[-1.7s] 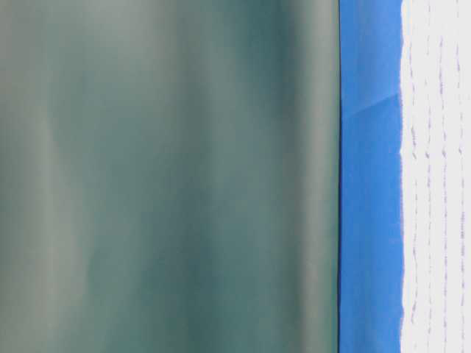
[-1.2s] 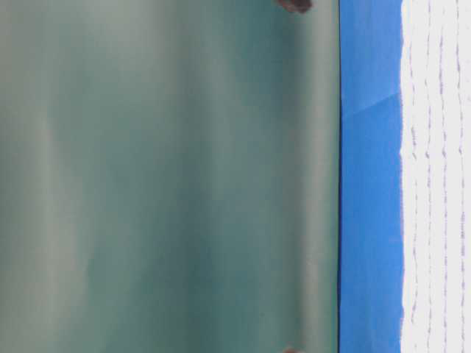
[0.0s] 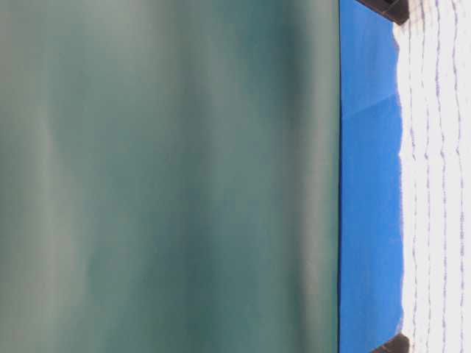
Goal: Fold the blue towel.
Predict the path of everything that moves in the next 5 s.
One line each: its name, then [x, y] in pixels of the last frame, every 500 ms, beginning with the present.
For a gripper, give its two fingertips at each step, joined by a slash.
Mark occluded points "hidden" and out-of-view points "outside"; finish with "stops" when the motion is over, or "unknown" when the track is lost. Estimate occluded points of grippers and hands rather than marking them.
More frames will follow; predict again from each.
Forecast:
white towel with blue stripes: [446, 176] [441, 178] [433, 179] [422, 179] [412, 175] [437, 178] [456, 181] [468, 178] stops
left gripper: [403, 335]/[408, 340] [375, 331]/[382, 337] [355, 330]/[362, 336] [339, 330]/[347, 336] outside outside outside outside outside outside outside
right gripper: [400, 24]/[406, 19] [379, 22]/[386, 17] [359, 19]/[366, 14] [343, 15]/[350, 10] outside outside outside outside outside outside outside

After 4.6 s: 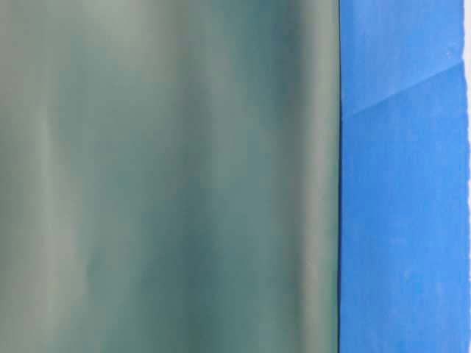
white towel with blue stripes: [470, 176] [470, 176] [470, 176] [455, 177] [431, 178] [416, 180] [386, 186] [388, 137] [391, 76] [397, 58] [423, 107]
left gripper: outside outside outside outside outside outside [308, 241]/[320, 257] [317, 130]/[331, 143] [324, 29]/[339, 35] [351, 4]/[366, 8] [408, 61]/[424, 72]
right gripper: outside outside outside outside outside [297, 30]/[304, 25] [260, 99]/[266, 95] [242, 125]/[247, 121] [237, 118]/[242, 113] [248, 110]/[254, 105] [275, 148]/[281, 144]

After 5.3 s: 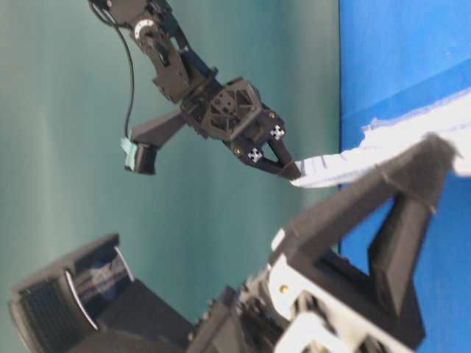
white towel with blue stripes: [438, 151] [439, 170] [440, 182] [440, 182] [440, 182] [440, 182] [440, 182] [439, 182] [439, 182] [430, 181] [415, 178]
left gripper: [436, 137]/[452, 149] [389, 185]/[415, 211] [326, 236]/[352, 262] [277, 293]/[294, 305] [279, 309]/[294, 319] [297, 263]/[306, 268] [344, 225]/[350, 228] [361, 221]/[369, 224] [366, 216]/[372, 220] [347, 214]/[353, 218] [323, 214]/[331, 218]
right gripper: [295, 179]/[300, 175] [297, 183]/[304, 179] [284, 159]/[291, 155] [265, 100]/[276, 96] [277, 74]/[291, 70] [302, 99]/[310, 95] [344, 133]/[350, 130] [368, 141]/[375, 136] [369, 140]/[375, 135] [353, 137]/[358, 133] [332, 123]/[338, 119]

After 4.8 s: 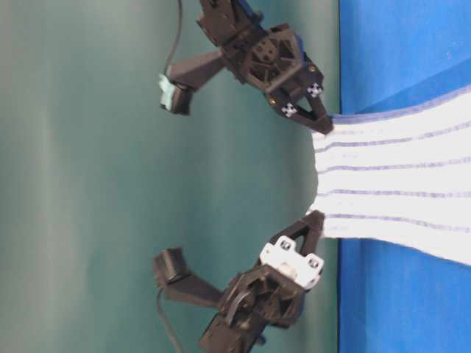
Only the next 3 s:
white towel with blue stripes: [417, 179] [414, 176] [432, 170] [458, 173] [461, 178] stops
left gripper: [316, 211]/[323, 215] [333, 219]/[341, 223] [405, 235]/[416, 243] [455, 249]/[470, 259] [446, 247]/[470, 265] outside outside
right gripper: [326, 133]/[332, 129] [342, 109]/[348, 104] [400, 89]/[410, 81] [451, 84]/[465, 74] [441, 81]/[470, 69] outside outside

